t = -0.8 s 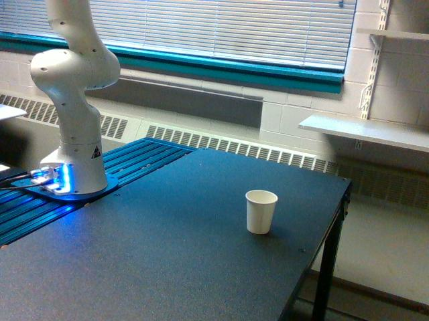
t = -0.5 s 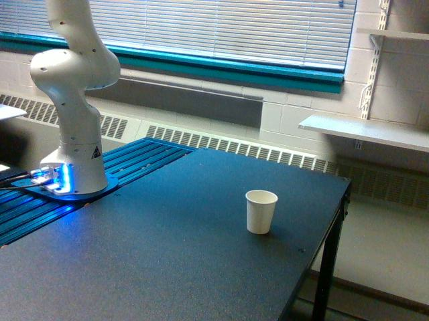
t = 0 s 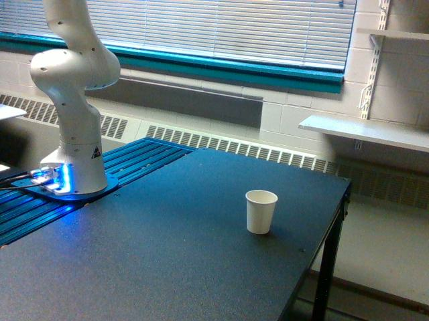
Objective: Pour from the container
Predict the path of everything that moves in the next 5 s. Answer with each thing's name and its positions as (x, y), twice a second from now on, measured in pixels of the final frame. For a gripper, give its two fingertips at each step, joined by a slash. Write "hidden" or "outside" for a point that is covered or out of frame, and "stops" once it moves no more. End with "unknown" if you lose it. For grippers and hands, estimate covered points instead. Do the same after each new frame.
clear plastic container: hidden (280, 0) (277, 23) (265, 57) (252, 85) (238, 111) (230, 125) (226, 138) (226, 146) (228, 151) (230, 157)
brown almonds: hidden (271, 3) (268, 35) (257, 70) (242, 97) (228, 122) (218, 135) (215, 146) (218, 153) (221, 159) (224, 164)
gripper: outside outside (276, 32)/(277, 32) (264, 68)/(265, 68) (249, 97)/(250, 97) (237, 119)/(237, 119) (227, 133)/(227, 133) (223, 144)/(224, 144) (224, 151)/(225, 151) (228, 155)/(229, 154) (229, 160)/(230, 160)

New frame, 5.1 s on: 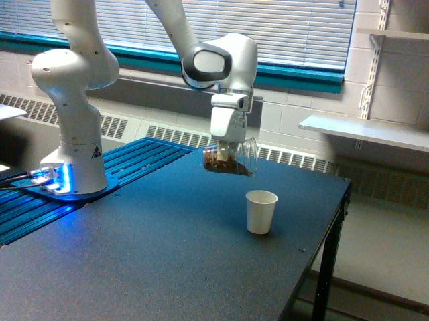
clear plastic container: (231, 158) (231, 162) (233, 165) (237, 163) (235, 162) (236, 159) (239, 157) (238, 157) (237, 156) (240, 154) (241, 154)
brown almonds: (225, 165) (225, 168) (228, 171) (233, 170) (232, 169) (232, 167) (236, 167) (240, 171) (244, 175) (255, 187) (262, 205)
gripper: (228, 161)/(229, 161) (229, 165)/(230, 165) (231, 167)/(231, 167) (234, 165)/(234, 165) (232, 164)/(233, 164) (233, 161)/(234, 162) (236, 158)/(236, 159) (235, 158)/(236, 158) (234, 158)/(234, 158) (236, 154)/(236, 155) (238, 153)/(238, 154)

